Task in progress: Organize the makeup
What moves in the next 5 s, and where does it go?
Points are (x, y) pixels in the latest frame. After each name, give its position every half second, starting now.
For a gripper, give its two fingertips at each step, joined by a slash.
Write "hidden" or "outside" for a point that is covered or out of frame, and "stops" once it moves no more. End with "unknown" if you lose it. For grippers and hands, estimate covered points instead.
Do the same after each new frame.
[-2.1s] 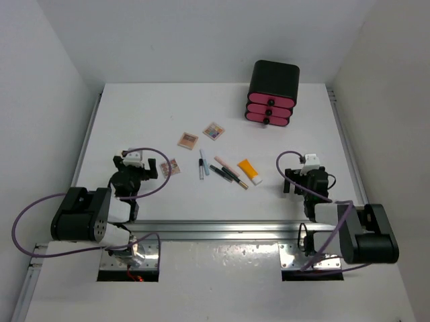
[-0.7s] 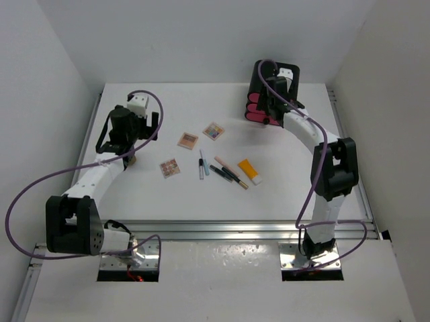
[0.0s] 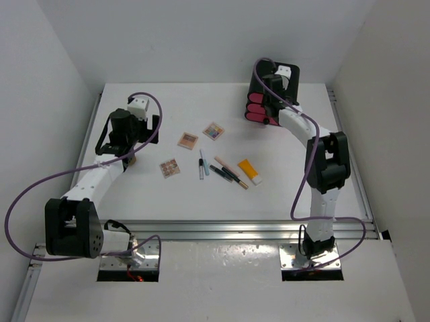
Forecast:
pink drawer with black knob: (271, 101) (269, 109) (267, 115) stops
orange tube with white cap: (250, 172) (250, 172) (250, 172) (250, 172) (250, 172) (248, 161) (249, 128) (260, 107) (262, 115) stops
robot's left gripper: (135, 125)/(157, 129) (136, 127)/(158, 132) (134, 134)/(157, 137) (129, 138)/(152, 140) (128, 139)/(151, 141) (129, 140)/(152, 141) (129, 141)/(152, 142) (129, 141)/(152, 143) (129, 145)/(152, 145) (116, 154)/(138, 147) (112, 166)/(132, 157)
robot's right gripper: (270, 101)/(276, 102) (264, 122)/(270, 123) (245, 144)/(265, 139) (244, 174)/(255, 168) (250, 179)/(260, 174) (253, 178)/(259, 175) (253, 122)/(261, 121) (258, 112)/(266, 113) (255, 110)/(272, 114) (251, 100)/(270, 100) (254, 118)/(272, 117)

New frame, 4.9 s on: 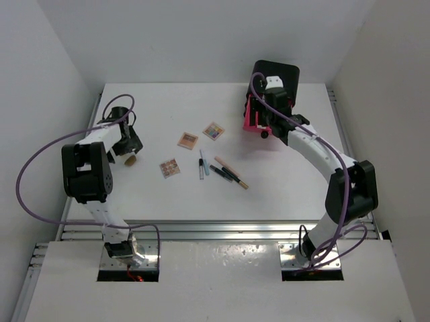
white oval bottle with gold cap: (128, 156) (121, 157) (122, 158) hidden (259, 148) (279, 154) (279, 153) (279, 153) (281, 152) (281, 153) hidden
robot's left gripper: (114, 162)/(134, 153) (116, 163)/(128, 157) (129, 154)/(141, 153) (180, 116)/(184, 122) (196, 118)/(200, 133) (190, 132)/(196, 146) (186, 134)/(193, 147) (184, 133)/(192, 147) stops
robot's right gripper: (253, 116)/(272, 114) (256, 117)/(275, 116) (256, 119)/(276, 116) (234, 110)/(247, 106) (219, 117)/(231, 117) (250, 142)/(267, 142) (289, 159)/(306, 168) (274, 159)/(292, 163) (274, 157)/(295, 157) (272, 162)/(291, 157) (275, 161)/(291, 157)

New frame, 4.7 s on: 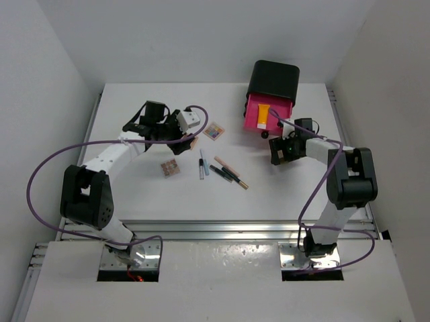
white oval bottle with gold cap: (281, 154) hidden hidden (284, 176) (279, 166) (273, 153) hidden hidden (280, 119) hidden hidden
robot's left gripper: (183, 132)/(190, 147) (183, 131)/(190, 147) (182, 134)/(190, 149) (182, 135)/(190, 151) (182, 135)/(190, 151) (182, 139)/(189, 154) (179, 138)/(188, 153) (174, 139)/(184, 153) stops
robot's right gripper: (273, 162)/(291, 157) (277, 161)/(289, 158) (278, 170)/(290, 168) (275, 178)/(293, 175) (275, 178)/(290, 175) (266, 164)/(280, 159) (264, 109)/(279, 105) (273, 116)/(288, 114) (272, 110)/(290, 108) (263, 131)/(277, 132) (263, 138)/(276, 139)

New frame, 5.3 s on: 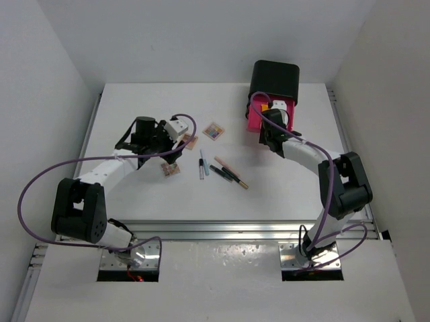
pink drawer with black knob: (271, 115) (271, 113) (272, 104) (273, 99) stops
pink drawer with black knob: hidden hidden hidden (271, 109) (271, 109) (271, 109) (271, 110) (270, 115) (270, 120) stops
robot's left gripper: (170, 140)/(181, 154) (169, 140)/(180, 153) (168, 140)/(179, 153) (167, 140)/(179, 153) (167, 140)/(179, 153) (167, 140)/(179, 153) (166, 140)/(178, 153) (166, 141)/(178, 154) (165, 147)/(177, 164) (166, 158)/(173, 175) (167, 155)/(172, 170)
robot's right gripper: (265, 136)/(272, 137) (266, 134)/(273, 134) (268, 111)/(275, 112) (269, 102)/(276, 103) (267, 120)/(280, 123) (267, 112)/(278, 114) (269, 111)/(274, 112) (267, 124)/(273, 124) (261, 142)/(273, 142) (251, 147)/(273, 143) (250, 156)/(272, 150)

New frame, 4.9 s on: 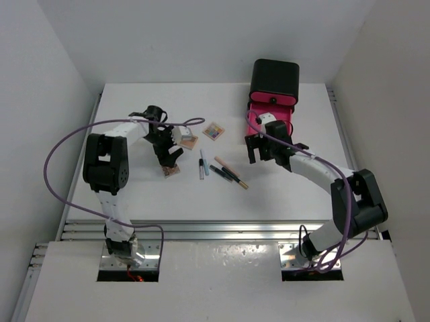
robot's left gripper: (168, 151)/(173, 167) (167, 159)/(172, 174) (167, 161)/(175, 176) (167, 164)/(176, 179) (170, 165)/(180, 180) (168, 164)/(181, 177) (167, 165)/(181, 178) (169, 168)/(183, 180) (164, 171)/(179, 184) (167, 170)/(176, 181) (179, 135)/(186, 149)
robot's right gripper: (249, 155)/(271, 149) (253, 159)/(274, 153) (255, 160)/(277, 154) (257, 160)/(279, 153) (257, 160)/(279, 153) (258, 162)/(280, 155) (259, 162)/(280, 155) (260, 163)/(282, 155) (262, 163)/(284, 156) (262, 161)/(284, 153) (243, 130)/(258, 124)

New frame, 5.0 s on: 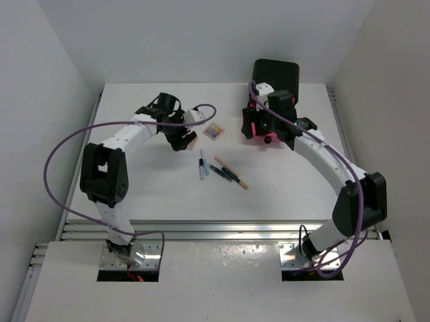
eyeshadow palette with round brown pans: hidden hidden hidden hidden (258, 108) (264, 121) (262, 125) stops
robot's left gripper: (179, 135)/(186, 149) (196, 128)/(199, 143) (201, 125)/(203, 141) (199, 122)/(204, 143) (179, 119)/(192, 136) (175, 127)/(188, 143) (174, 129)/(188, 145) (177, 131)/(192, 144) (178, 131)/(194, 140) (179, 140)/(196, 147) (183, 140)/(194, 146)
robot's right gripper: (243, 130)/(258, 124) (212, 123)/(221, 123) (204, 129)/(210, 130) (206, 129)/(207, 129) (263, 106)/(264, 107) (262, 120)/(263, 121) (259, 119)/(271, 125) (256, 120)/(274, 123) (260, 126)/(281, 125) (261, 133)/(282, 133) (263, 134)/(285, 134)

